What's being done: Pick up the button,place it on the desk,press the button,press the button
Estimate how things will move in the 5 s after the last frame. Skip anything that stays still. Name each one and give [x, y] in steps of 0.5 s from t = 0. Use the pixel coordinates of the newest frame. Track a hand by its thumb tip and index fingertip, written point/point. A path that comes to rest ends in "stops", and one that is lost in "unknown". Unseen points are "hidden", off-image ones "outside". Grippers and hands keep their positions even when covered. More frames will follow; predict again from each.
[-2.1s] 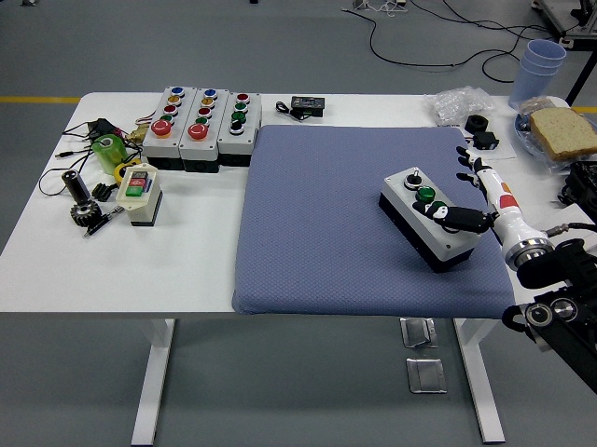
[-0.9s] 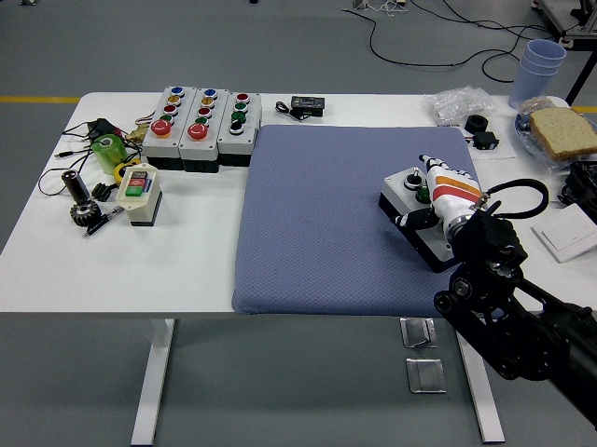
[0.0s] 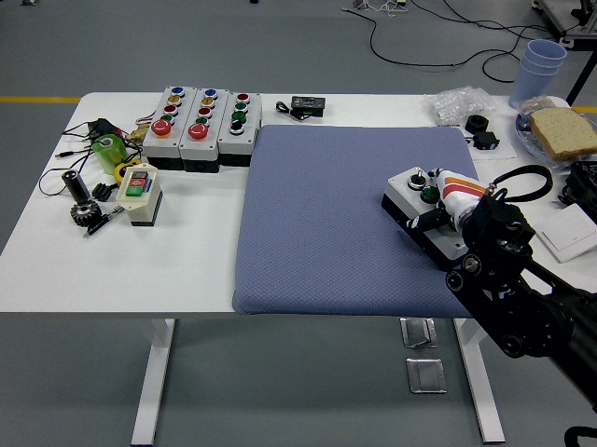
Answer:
grey and black four-button control box: [435, 218] [436, 220] [443, 201] [421, 192] [382, 210] [378, 234] [380, 240] [380, 242] [376, 243] stops
white and black robot hand: [408, 225]/[430, 173] [410, 232]/[435, 180] [417, 217]/[444, 160] [400, 217]/[412, 152] [369, 243]/[353, 173] [371, 263]/[348, 198] [376, 269]/[350, 207] [377, 271]/[347, 208] [370, 269]/[336, 203] [357, 261]/[324, 194] [367, 231]/[352, 159]

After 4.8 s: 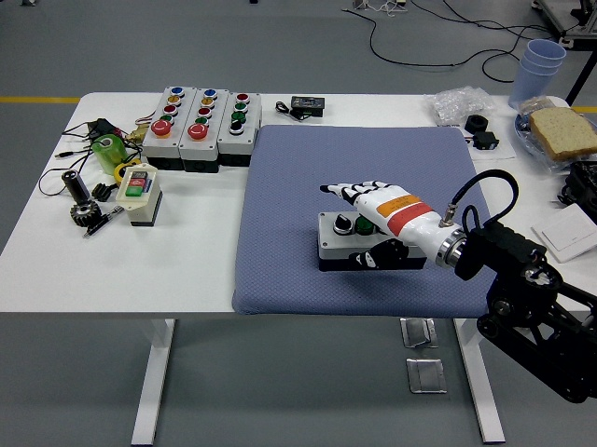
white and black robot hand: [350, 258]/[321, 188] [393, 190]/[398, 115] [414, 210]/[406, 178] [417, 234]/[404, 216] [419, 243]/[408, 223] [421, 237]/[408, 219] [402, 232]/[390, 214] [400, 236]/[386, 220] [401, 240]/[387, 222] [407, 221]/[398, 200] [437, 174]/[445, 140]

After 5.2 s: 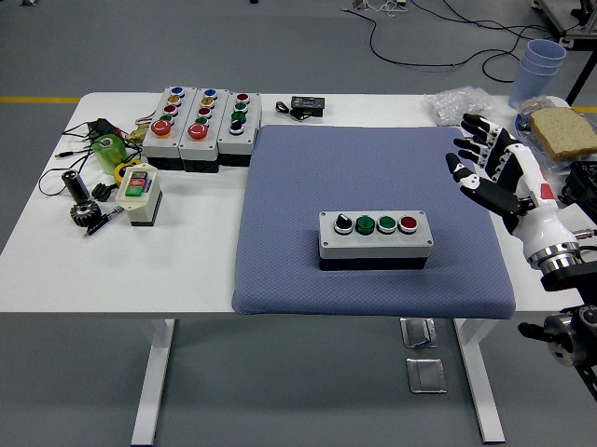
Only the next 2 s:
white and black robot hand: [449, 156]/[465, 116] [502, 176]/[476, 136] [514, 172]/[483, 136] [523, 169]/[503, 137] [531, 166]/[510, 135]

